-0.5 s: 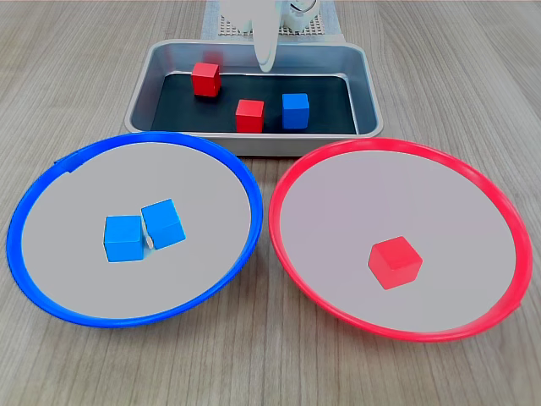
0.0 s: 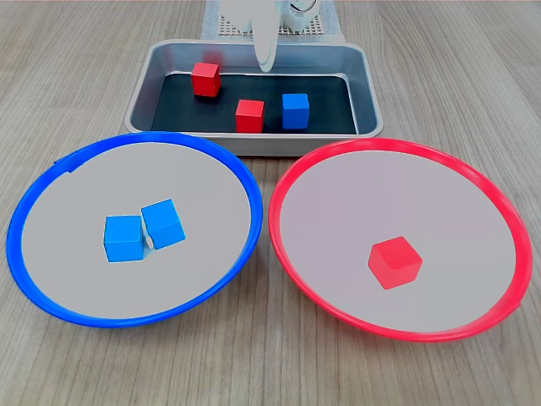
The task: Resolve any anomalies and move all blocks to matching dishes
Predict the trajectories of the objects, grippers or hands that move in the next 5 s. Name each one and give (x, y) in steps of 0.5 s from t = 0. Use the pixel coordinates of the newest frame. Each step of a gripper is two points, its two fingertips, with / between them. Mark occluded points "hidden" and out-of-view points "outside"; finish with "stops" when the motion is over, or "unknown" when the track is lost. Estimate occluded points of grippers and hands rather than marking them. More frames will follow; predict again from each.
blue cube: (295, 111) (295, 111) (295, 111) (295, 111) (285, 98) (269, 78) (148, 165) (139, 212) stops
red cube: (249, 117) (249, 117) (249, 117) (249, 117) (249, 117) (249, 117) (249, 117) (249, 117) (250, 116) (260, 109) (303, 76)
blue cube: (123, 239) (123, 239) (123, 239) (123, 239) (123, 239) (123, 239) (124, 241) (125, 251) stops
blue cube: (163, 224) (163, 224) (163, 224) (163, 224) (163, 224) (163, 224) (164, 227) (168, 239) stops
white gripper: (266, 71)/(264, 64) (267, 71)/(264, 65) (267, 71)/(265, 65) (279, 79)/(282, 85) (279, 81)/(281, 94) (270, 75)/(265, 90) (153, 149)/(137, 169) (171, 118)/(167, 137) (229, 78)/(236, 100) (256, 100)/(266, 125) (293, 69)/(309, 93)

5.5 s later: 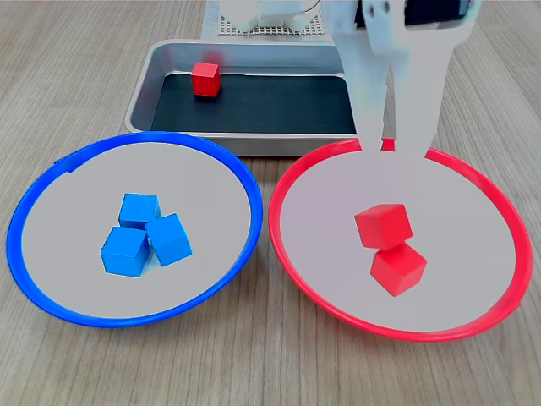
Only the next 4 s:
red cube: (384, 226) (351, 235) stops
red cube: (205, 79) (205, 79) (205, 79) (205, 79) (197, 79) (335, 108) (389, 177) (388, 216) (388, 216)
red cube: (398, 268) (402, 272) (402, 272) (402, 272) (402, 272) (402, 272) (403, 280) (404, 285) (404, 285)
white gripper: (373, 158)/(408, 172) (254, 47)/(278, 76) (216, 58)/(252, 80) (178, 69)/(227, 83) (183, 75)/(211, 86) (320, 105)/(352, 117) (394, 142)/(444, 148) (322, 94)/(346, 91) (268, 63)/(266, 57)

